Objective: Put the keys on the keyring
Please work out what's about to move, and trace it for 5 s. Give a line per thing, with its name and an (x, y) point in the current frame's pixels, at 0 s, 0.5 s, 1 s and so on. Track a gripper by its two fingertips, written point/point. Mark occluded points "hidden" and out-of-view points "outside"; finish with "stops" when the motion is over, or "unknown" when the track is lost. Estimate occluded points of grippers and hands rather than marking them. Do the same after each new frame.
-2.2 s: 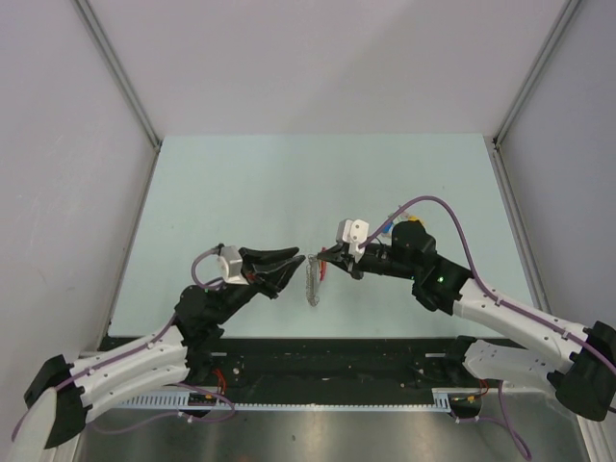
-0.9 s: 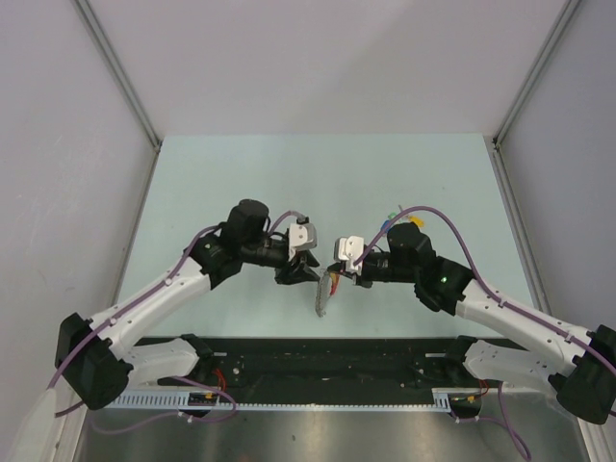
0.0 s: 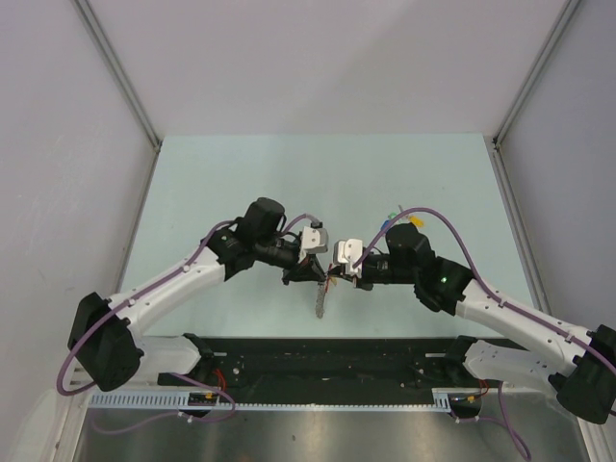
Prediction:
metal keyring holder with red handle: (322, 294) (321, 291) (322, 292) (316, 286) (317, 287) (317, 286) (320, 288) (320, 293) (314, 298) (308, 298) (307, 301)
key with pale yellow tag: (333, 280) (327, 279) hidden (324, 276) (323, 275) (323, 275) (328, 276) (329, 280) (325, 284) (316, 287) (310, 292)
robot's left gripper: (326, 279)/(326, 280) (321, 275)/(321, 275) (316, 268)/(316, 268) (317, 262)/(317, 262) (318, 261)/(318, 261) (316, 261)/(317, 263) (311, 254)/(316, 270) (318, 268)/(318, 277) (321, 279)/(321, 279) (309, 282)/(309, 282) (306, 277)/(306, 277)
robot's right gripper: (328, 273)/(328, 273) (328, 271)/(328, 271) (326, 270)/(326, 270) (324, 266)/(324, 266) (324, 268)/(324, 265) (324, 266)/(324, 266) (325, 270)/(325, 270) (325, 275)/(325, 275) (324, 277)/(324, 277) (319, 282)/(319, 282) (313, 286)/(313, 286)

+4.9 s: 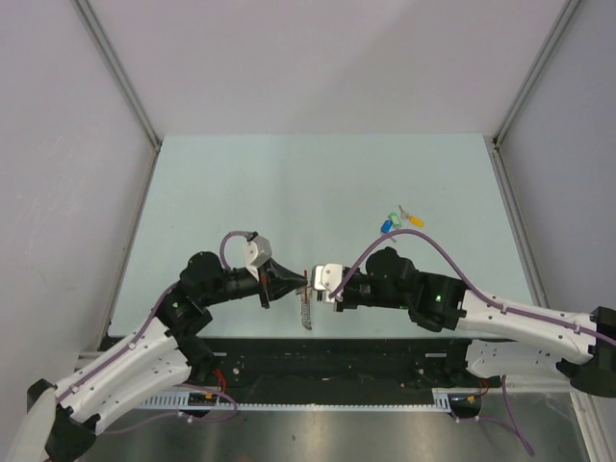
metal keyring holder with red handle: (306, 301) (311, 298) (315, 293) (324, 295) (323, 297) (321, 298) (317, 295) (316, 293) (314, 294) (326, 276) (325, 240)
robot's left gripper: (306, 279)/(306, 279) (305, 270)/(305, 270) (301, 260)/(307, 267) (292, 241)/(303, 258) (310, 269)/(313, 277) (316, 280)/(317, 284) (315, 278)/(315, 278) (310, 272)/(310, 272) (295, 241)/(308, 259) (221, 210)/(254, 215) (202, 228)/(235, 226)
robot's right gripper: (313, 287)/(313, 287) (309, 277)/(309, 277) (313, 274)/(313, 274) (320, 276)/(320, 276) (320, 279)/(320, 279) (320, 280)/(320, 280) (323, 279)/(323, 279) (318, 277)/(318, 277) (318, 272)/(318, 272) (335, 256)/(335, 256) (331, 220)/(331, 220)

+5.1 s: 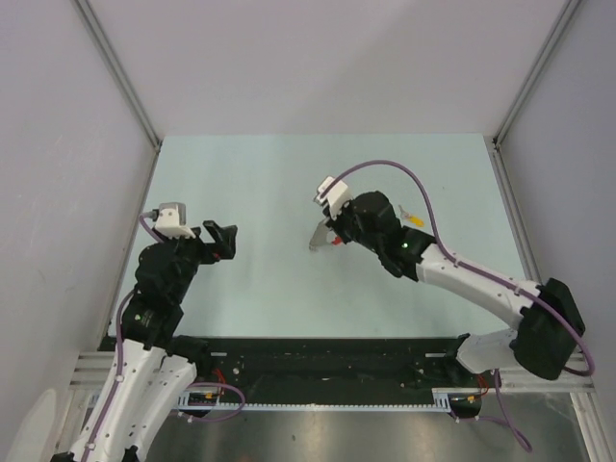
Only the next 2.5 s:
metal keyring holder with red handle: (324, 236) (324, 223) (331, 229) (336, 233) stops
robot's left gripper: (201, 228)/(234, 226) (197, 228)/(230, 225) (195, 228)/(229, 225) (189, 228)/(223, 225) (185, 230)/(220, 229) (178, 234)/(214, 233)
robot's right gripper: (330, 215)/(330, 215) (348, 205)/(348, 205) (370, 248)/(381, 245) (404, 226)/(438, 228) (473, 228)/(509, 236) (476, 235)/(516, 243)

